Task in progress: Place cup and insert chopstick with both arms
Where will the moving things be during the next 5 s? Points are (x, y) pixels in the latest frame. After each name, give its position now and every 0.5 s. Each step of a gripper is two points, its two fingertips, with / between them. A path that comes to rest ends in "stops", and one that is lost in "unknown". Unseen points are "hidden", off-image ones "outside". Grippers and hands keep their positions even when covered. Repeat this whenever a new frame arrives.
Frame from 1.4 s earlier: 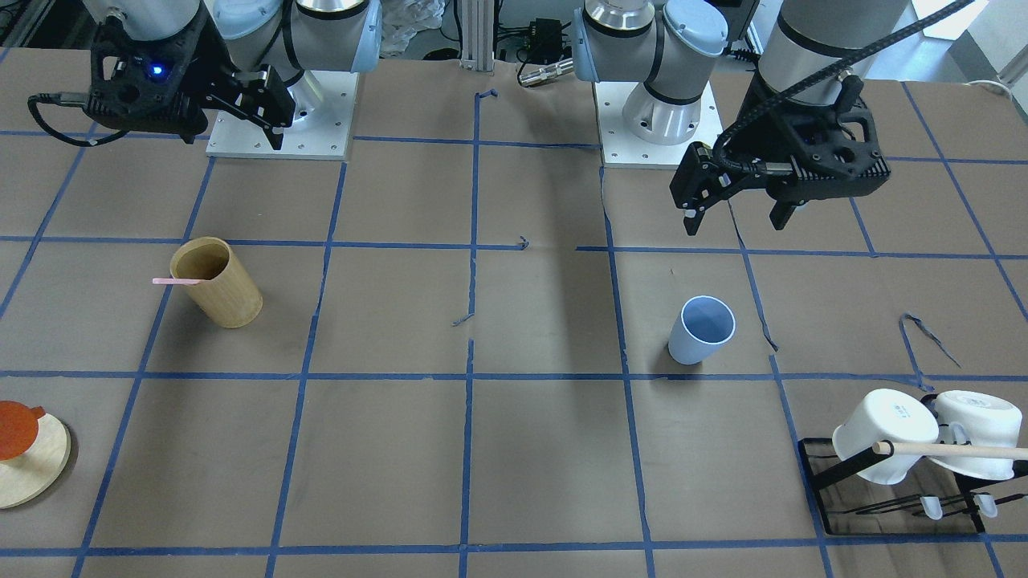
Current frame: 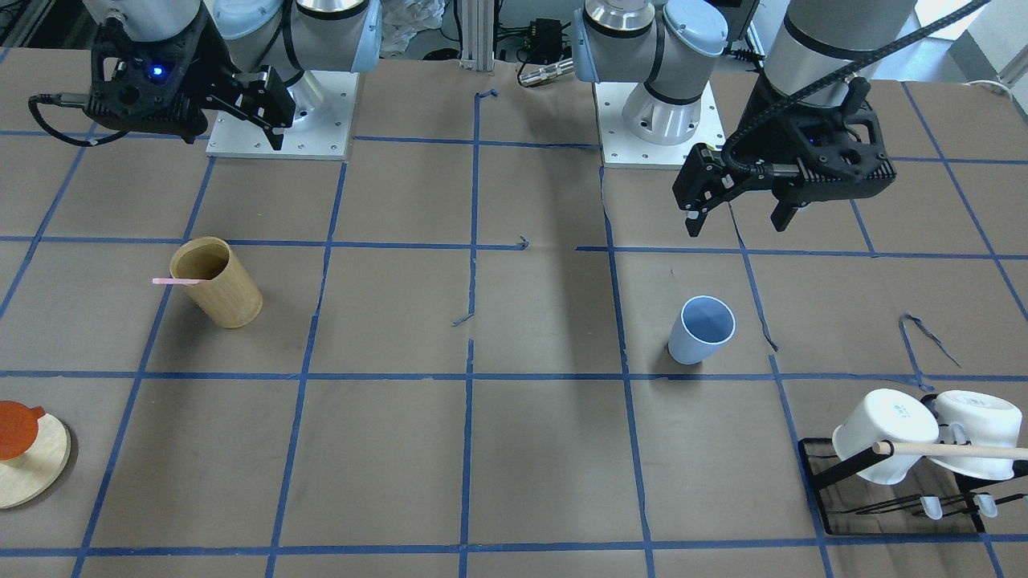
light blue cup: (702, 329) (702, 329) (702, 329) (702, 329) (702, 329) (702, 329) (702, 329) (691, 331) (652, 336) (557, 348) (492, 370)
robot's left gripper: (771, 226)/(694, 231) (768, 226)/(691, 231) (767, 226)/(689, 231) (763, 226)/(686, 231) (767, 232)/(691, 235) (792, 292)/(727, 296) (770, 311)/(713, 314) (737, 322)/(699, 323) (685, 332)/(682, 332) (581, 339)/(578, 339) (519, 367)/(515, 367)
robot's right gripper: (277, 145)/(197, 138) (277, 145)/(197, 138) (277, 144)/(197, 138) (277, 145)/(197, 138) (277, 145)/(197, 139) (275, 147)/(196, 140) (247, 171)/(165, 160) (222, 224)/(142, 214) (180, 270)/(109, 253) (195, 282)/(135, 269) (179, 283)/(159, 279)

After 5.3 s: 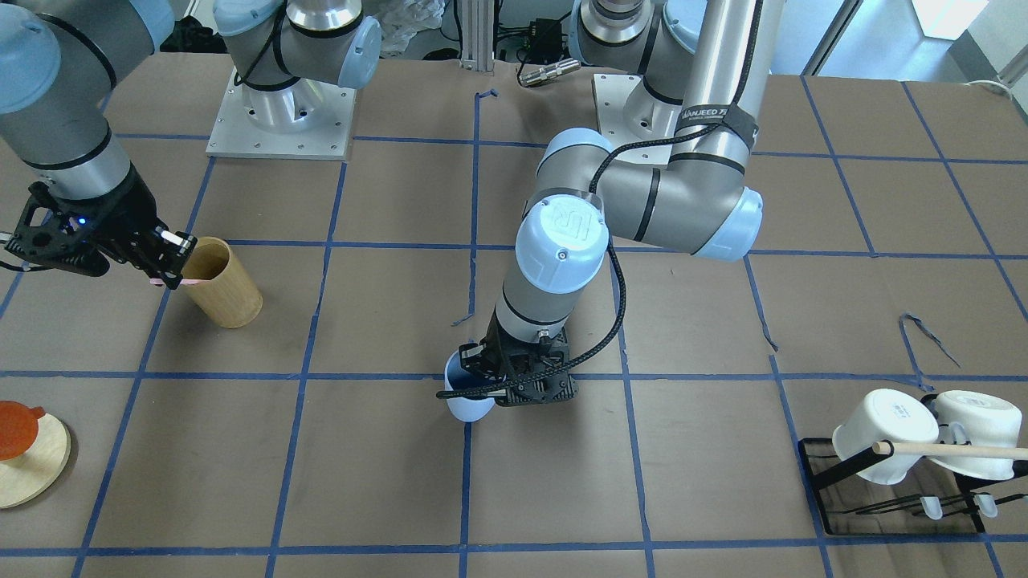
pink chopstick: (196, 283) (189, 280) (187, 280) (193, 286) (200, 293) (266, 317) (410, 363) (435, 380) (438, 394) (439, 408) (439, 408)
robot's left gripper: (500, 381)/(497, 381) (493, 390)/(489, 390) (533, 390)/(473, 394) (655, 348)/(572, 351) (721, 315)/(635, 314) (731, 291)/(645, 291) (753, 277)/(667, 276) (757, 262)/(674, 262) (743, 237)/(663, 236) (735, 223)/(656, 222) (736, 224)/(657, 222)
robot's right gripper: (176, 283)/(164, 280) (169, 283)/(162, 282) (153, 272)/(147, 270) (117, 244)/(110, 242) (90, 253)/(82, 251) (264, 319)/(256, 317) (388, 355)/(380, 352) (420, 375)/(412, 372) (431, 373)/(421, 369) (453, 375)/(397, 351) (361, 339)/(281, 314)

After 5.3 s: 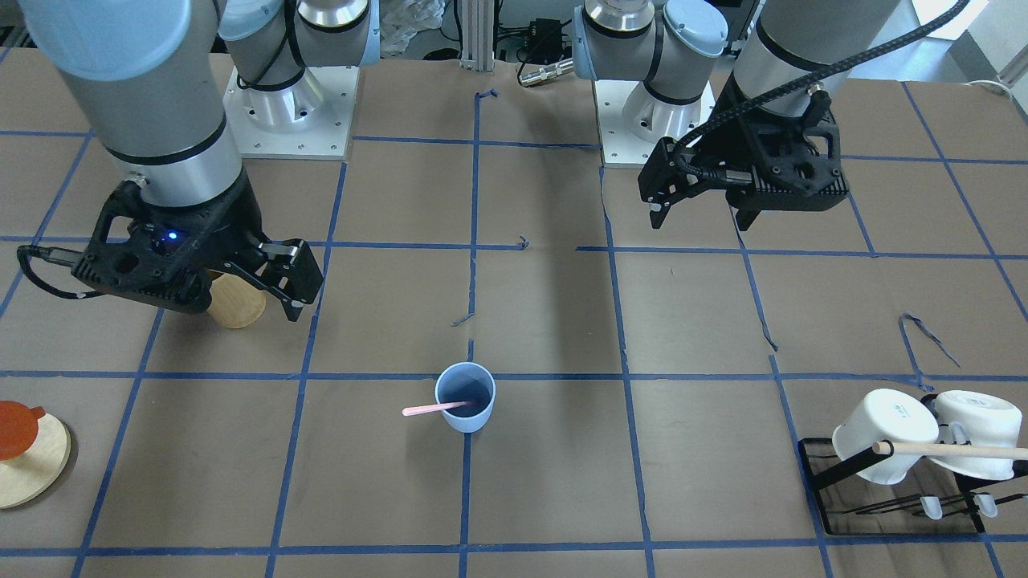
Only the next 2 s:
robot's right gripper: (297, 313)/(213, 293) (261, 271)/(173, 273) (249, 240)/(162, 243) (259, 211)/(175, 215) (267, 207)/(186, 207)

